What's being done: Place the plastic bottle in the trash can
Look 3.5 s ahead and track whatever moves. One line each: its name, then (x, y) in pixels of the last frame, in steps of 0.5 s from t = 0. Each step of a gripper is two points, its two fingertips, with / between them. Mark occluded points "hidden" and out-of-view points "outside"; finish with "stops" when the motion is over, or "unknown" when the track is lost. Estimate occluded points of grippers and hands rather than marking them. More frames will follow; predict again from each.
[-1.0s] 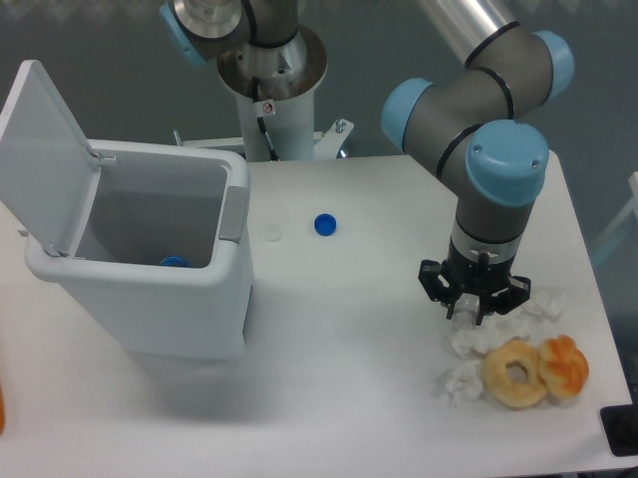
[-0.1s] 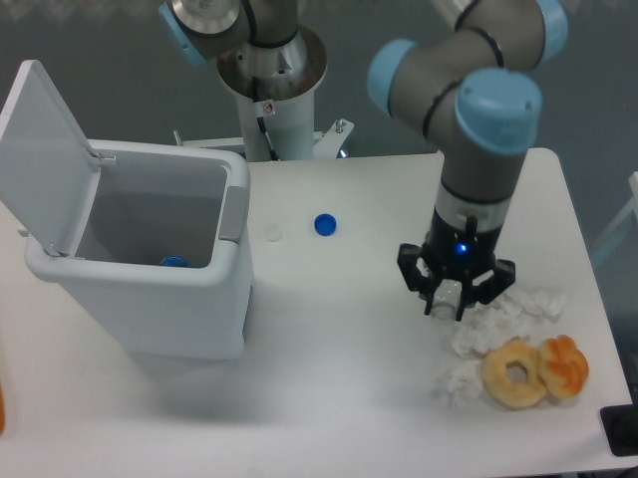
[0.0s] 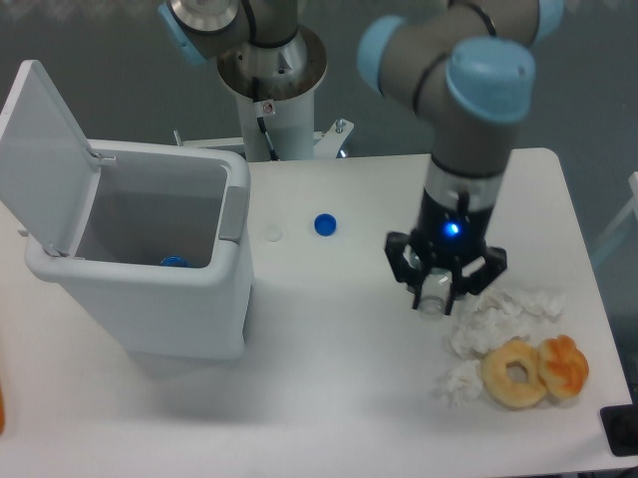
clear plastic bottle: (436, 289) (342, 234) (248, 180) (175, 179) (150, 207) (167, 242) (172, 261) (174, 271)
gripper: (435, 310)/(435, 310) (387, 262)/(387, 262) (245, 184)/(245, 184) (173, 207)/(173, 207) (149, 243)/(144, 241) (159, 242)/(75, 212) (293, 245)/(211, 234) (438, 276)/(366, 265)

